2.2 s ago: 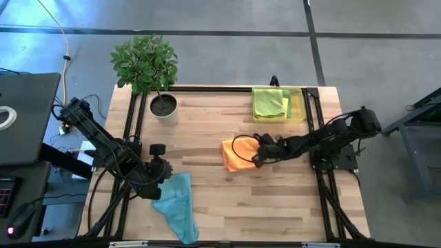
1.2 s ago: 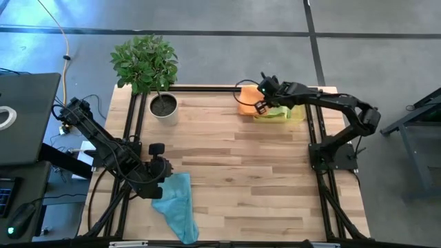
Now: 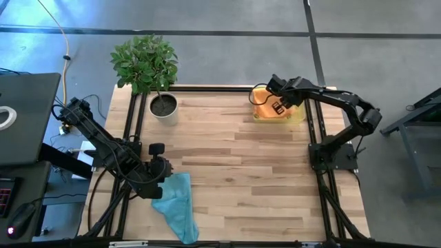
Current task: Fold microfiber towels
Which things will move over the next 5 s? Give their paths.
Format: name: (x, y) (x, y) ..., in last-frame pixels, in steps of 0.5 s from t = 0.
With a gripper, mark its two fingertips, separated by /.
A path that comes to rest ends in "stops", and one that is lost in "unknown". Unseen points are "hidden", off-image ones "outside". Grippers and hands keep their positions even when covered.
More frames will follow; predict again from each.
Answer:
blue microfiber towel: (176, 205) (176, 205) (176, 205) (176, 205) (176, 205) (176, 205) (176, 205) (187, 202) (216, 187) (217, 183) (217, 183)
robot's left gripper: (173, 170)/(173, 173) (174, 167)/(174, 170) (175, 178)/(175, 181) (174, 190)/(174, 193) (170, 187)/(169, 190) (173, 184)/(173, 187) (177, 185)/(177, 188) (191, 183)/(191, 185) (216, 170)/(216, 172) (224, 157)/(224, 159) (217, 173)/(216, 175)
robot's right gripper: (290, 101)/(294, 97) (288, 110)/(294, 106) (255, 142)/(259, 137) (228, 173)/(231, 167) (217, 186)/(220, 180) (215, 189)/(218, 183) (215, 189)/(218, 184) (215, 200)/(217, 193) (215, 198)/(216, 191) (215, 198)/(217, 191) (214, 193)/(215, 186)

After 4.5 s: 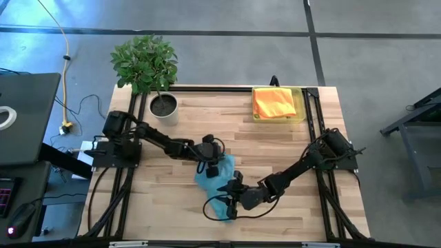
blue microfiber towel: (217, 183) (217, 183) (218, 183) (219, 181) (219, 183) (216, 187) (216, 188) (217, 188) (220, 187) (229, 187) (236, 189)
robot's left gripper: (224, 157)/(224, 159) (217, 173)/(216, 175) (184, 193)/(183, 195) (178, 200)/(177, 203) (178, 200)/(177, 203) (178, 200)/(177, 203) (178, 200)/(177, 203) (178, 200)/(177, 203) (182, 197)/(181, 199) (202, 186)/(201, 189) (216, 178)/(214, 184)
robot's right gripper: (215, 198)/(217, 191) (214, 193)/(215, 186) (218, 186)/(220, 179) (222, 182)/(223, 174) (227, 185)/(228, 177) (224, 194)/(224, 186) (223, 194)/(225, 187) (220, 192)/(221, 187) (224, 190)/(224, 190) (239, 196)/(239, 196) (248, 198)/(248, 198)

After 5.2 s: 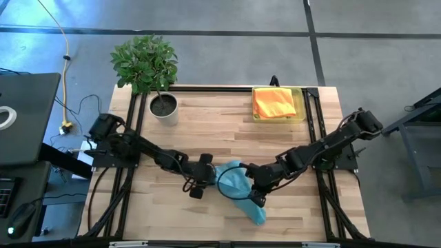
blue microfiber towel: (238, 189) (238, 189) (233, 176) (225, 150) (222, 126) (226, 115) (230, 111) (225, 116) (219, 149) (216, 170) (212, 174)
robot's left gripper: (216, 179)/(214, 185) (213, 184)/(213, 186) (211, 163)/(211, 163) (210, 125)/(210, 125) (204, 102)/(204, 102) (207, 102)/(207, 102) (202, 80)/(202, 80) (197, 112)/(197, 112) (194, 174)/(194, 174) (192, 213)/(191, 214) (189, 181)/(189, 181)
robot's right gripper: (249, 198)/(249, 198) (256, 192)/(256, 192) (261, 172)/(261, 172) (265, 138)/(265, 138) (265, 109)/(265, 109) (260, 105)/(260, 105) (267, 83)/(267, 83) (256, 111)/(256, 111) (248, 175)/(248, 175) (238, 211)/(238, 211) (240, 181)/(240, 181)

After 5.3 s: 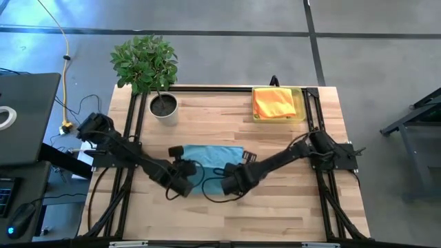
blue microfiber towel: (212, 169) (212, 167) (212, 165) (216, 163) (218, 163) (220, 170) (221, 175) (221, 175) (225, 174) (236, 171) (233, 172)
robot's left gripper: (189, 165)/(189, 165) (192, 151)/(192, 151) (193, 147)/(194, 148) (189, 146)/(190, 150) (191, 158)/(192, 163) (194, 177)/(195, 182) (202, 190)/(202, 196) (207, 202)/(206, 208) (208, 214)/(205, 221) (194, 213)/(192, 220) (190, 206)/(188, 213)
robot's right gripper: (241, 170)/(241, 170) (240, 155)/(240, 155) (243, 149)/(243, 146) (246, 144)/(248, 138) (256, 155)/(259, 150) (256, 169)/(261, 166) (246, 166)/(254, 161) (241, 169)/(248, 164) (247, 165)/(247, 164) (258, 162)/(258, 162) (254, 164)/(254, 164)

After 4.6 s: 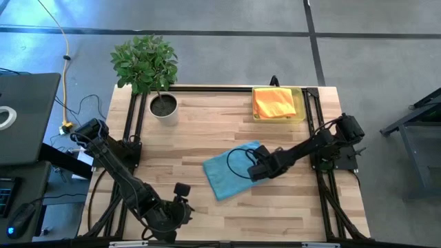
blue microfiber towel: (238, 170) (232, 172) (225, 176) (224, 178) stops
robot's left gripper: (194, 211)/(192, 218) (187, 205)/(186, 211) (177, 199)/(175, 206) (170, 203)/(167, 209) (170, 202)/(168, 208) (170, 201)/(168, 208) (165, 195)/(164, 202) (160, 194)/(159, 201) stops
robot's right gripper: (262, 161)/(262, 161) (250, 165)/(250, 165) (227, 174)/(227, 174) (215, 182)/(217, 180) (212, 189)/(216, 183) (222, 191)/(224, 183) (206, 178)/(209, 171) (200, 181)/(205, 174) (200, 183)/(205, 175) (203, 179)/(204, 179) (207, 176)/(208, 176)

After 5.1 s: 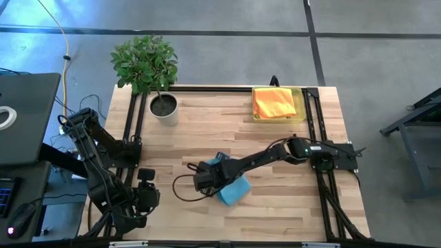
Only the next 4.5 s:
blue microfiber towel: (226, 180) (225, 178) (223, 175) (222, 175) (222, 175) (221, 175) (227, 157) (237, 128) (249, 107) (263, 101)
robot's right gripper: (210, 173)/(210, 173) (209, 162)/(209, 161) (208, 166)/(211, 158) (226, 193)/(226, 185) (226, 195)/(226, 188) (225, 188)/(226, 185) (223, 185)/(223, 185) (242, 127)/(242, 127) (254, 102)/(254, 102) (274, 90)/(274, 90)

